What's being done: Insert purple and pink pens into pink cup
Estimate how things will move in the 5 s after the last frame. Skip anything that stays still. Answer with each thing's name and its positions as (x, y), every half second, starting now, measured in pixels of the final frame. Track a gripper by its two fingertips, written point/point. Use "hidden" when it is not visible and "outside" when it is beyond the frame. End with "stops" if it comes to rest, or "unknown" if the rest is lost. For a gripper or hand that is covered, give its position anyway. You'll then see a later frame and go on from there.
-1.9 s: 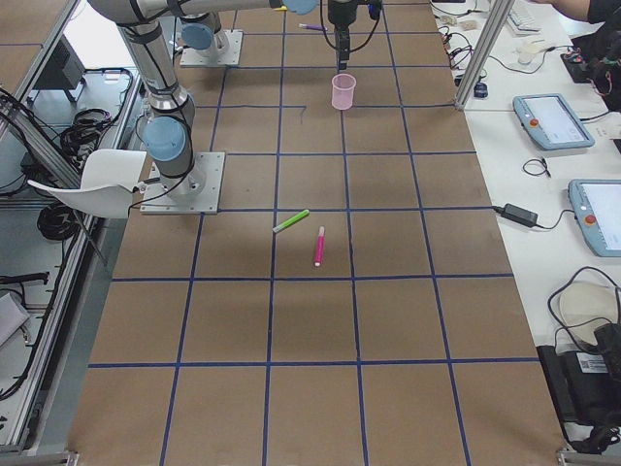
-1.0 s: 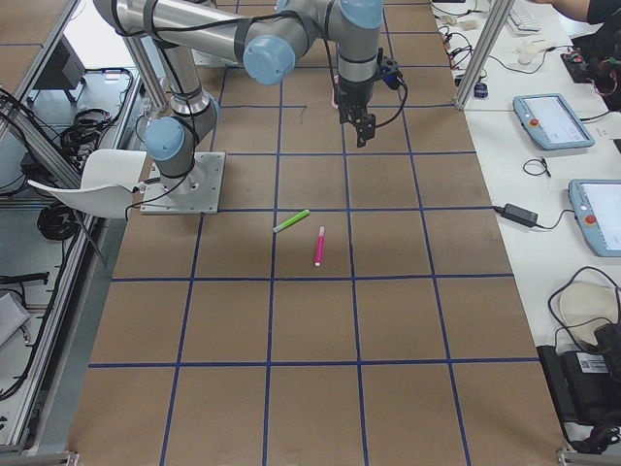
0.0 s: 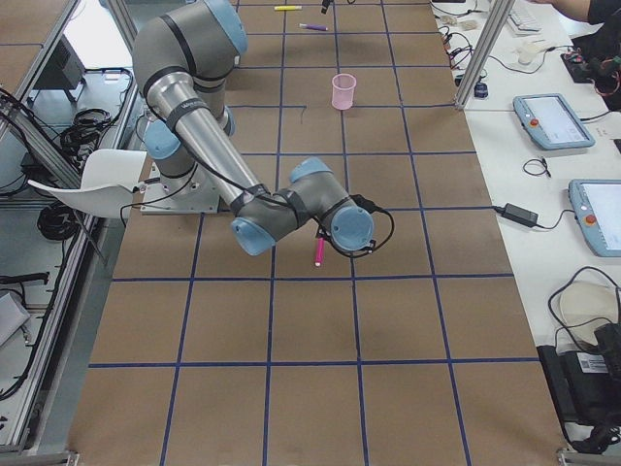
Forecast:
robot's left gripper: (329, 4)/(322, 14) (328, 12)/(321, 20) (325, 18)/(321, 28) (326, 22)/(322, 32) (325, 23)/(322, 34) (325, 24)/(322, 33) (324, 26)/(322, 32) (323, 27)/(322, 32) (323, 28)/(322, 32) stops
robot's right gripper: (329, 237)/(359, 246) (318, 247)/(346, 252) (309, 245)/(335, 250) (309, 249)/(331, 251) (313, 250)/(327, 251) (315, 250)/(325, 251) stops

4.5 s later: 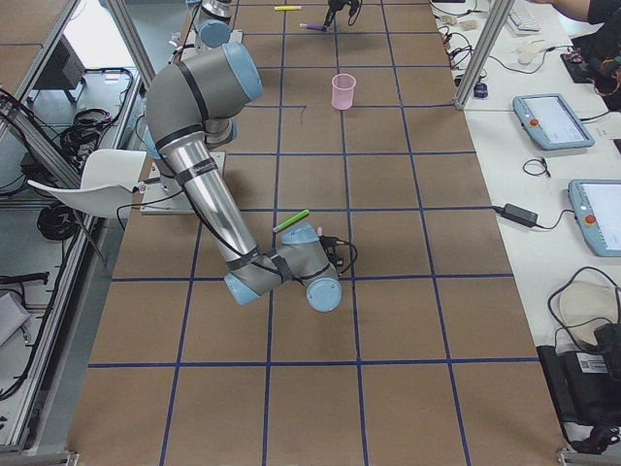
pink pen: (318, 247) hidden hidden hidden hidden hidden (343, 82) (343, 76) (343, 79) (343, 88) (343, 91)
purple pen: (312, 27) (313, 26) (315, 24) (315, 23) hidden hidden hidden (321, 23) hidden hidden (343, 21)
robot's left gripper: (324, 28)/(323, 31) (325, 25)/(325, 27) (326, 25)/(325, 27) (326, 25)/(325, 27) (327, 24)/(327, 26) (334, 23)/(333, 25) (336, 23)/(335, 25) (338, 23)/(337, 25) (337, 21)/(336, 23) (338, 19)/(337, 21) (350, 17)/(350, 19)
robot's right gripper: (317, 251)/(322, 251) (316, 251)/(322, 251) (316, 250)/(321, 250) (325, 226)/(330, 227) (341, 139)/(346, 141) (340, 92)/(344, 94) (342, 79)/(346, 81) (344, 68)/(348, 70) (335, 68)/(338, 71) (335, 67)/(341, 71) (348, 53)/(366, 64)

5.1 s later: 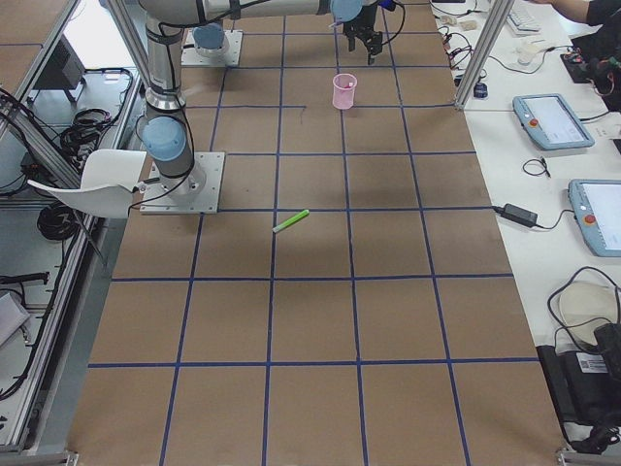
purple pen: (343, 21) (356, 35) (368, 48) (364, 55) (359, 59) (356, 62) (355, 63) (354, 64) (353, 67) (350, 75) (347, 83)
robot's left gripper: (355, 17)/(355, 18) (375, 21)/(376, 22) (380, 35)/(382, 36) (371, 49)/(372, 49) (365, 55)/(366, 55) (364, 56)/(366, 57) (363, 55)/(364, 56) (365, 53)/(366, 55) (363, 54)/(364, 56) (360, 61)/(361, 62) (358, 60)/(361, 65)
robot's right gripper: (352, 52)/(369, 64) (348, 63)/(360, 79) (343, 64)/(347, 82) (343, 63)/(347, 81) (344, 62)/(348, 80) (343, 63)/(347, 81) (342, 62)/(346, 80) (340, 60)/(345, 78) (342, 54)/(342, 74) stops

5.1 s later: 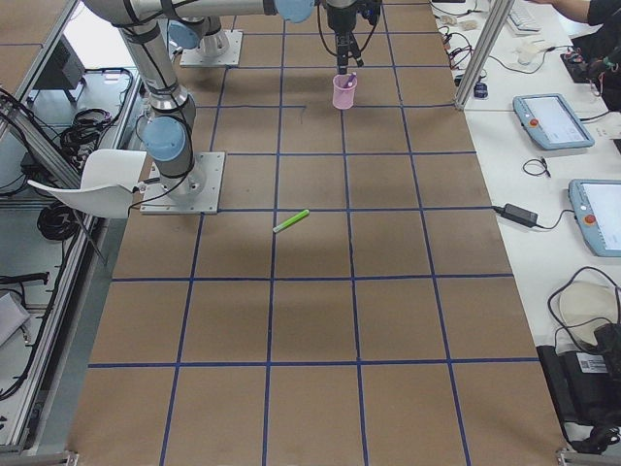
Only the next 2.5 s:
robot's left gripper: (358, 59)/(361, 65) (361, 40)/(367, 49) (346, 5)/(350, 16) outside outside outside

